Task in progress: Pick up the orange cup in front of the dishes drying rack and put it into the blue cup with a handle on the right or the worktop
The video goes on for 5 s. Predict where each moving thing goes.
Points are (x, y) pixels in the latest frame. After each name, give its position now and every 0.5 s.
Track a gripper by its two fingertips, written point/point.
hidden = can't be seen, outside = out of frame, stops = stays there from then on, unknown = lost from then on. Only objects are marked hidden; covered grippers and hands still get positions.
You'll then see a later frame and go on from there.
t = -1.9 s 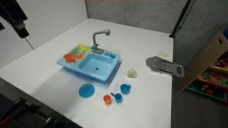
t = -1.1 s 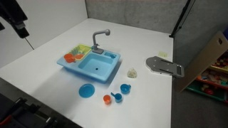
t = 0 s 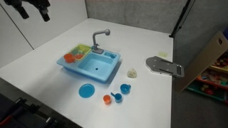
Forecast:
gripper: (47, 22)/(28, 20) (58, 26)/(42, 24) (63, 33)/(49, 31) (65, 35)/(50, 33) (66, 39)/(52, 38) (68, 47)/(55, 45) (67, 53)/(53, 51) (67, 56)/(53, 55) (69, 56)/(56, 56) (68, 57)/(58, 57) (65, 57)/(63, 57)

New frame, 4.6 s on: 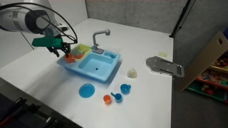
orange cup with handle: (69, 58) (70, 55) (71, 52) (75, 46) (83, 47) (93, 49) (104, 54) (114, 62) (124, 72) (125, 74) (125, 75)
gripper: (68, 57)/(59, 57) (65, 57)/(64, 57) (66, 52)/(66, 52) (71, 46)/(70, 46) (79, 46)/(78, 46) (89, 48)/(88, 48) (99, 53)/(99, 53) (110, 60)/(109, 60) (120, 70)/(119, 69) (120, 72)/(119, 72) (121, 72)/(120, 72)

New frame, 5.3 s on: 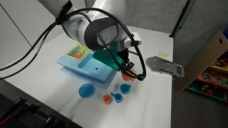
orange cup with handle: (128, 75) (130, 82) (128, 85) (127, 86) (126, 86) (126, 86) stops
gripper: (124, 73)/(123, 73) (126, 79)/(125, 78) (124, 82)/(124, 82) (124, 83)/(123, 82) (123, 83)/(123, 82) (123, 83)/(122, 82) (127, 84)/(121, 80) (131, 77)/(120, 70) (124, 68)/(111, 62) (112, 58)/(99, 51) (95, 43)/(81, 37)

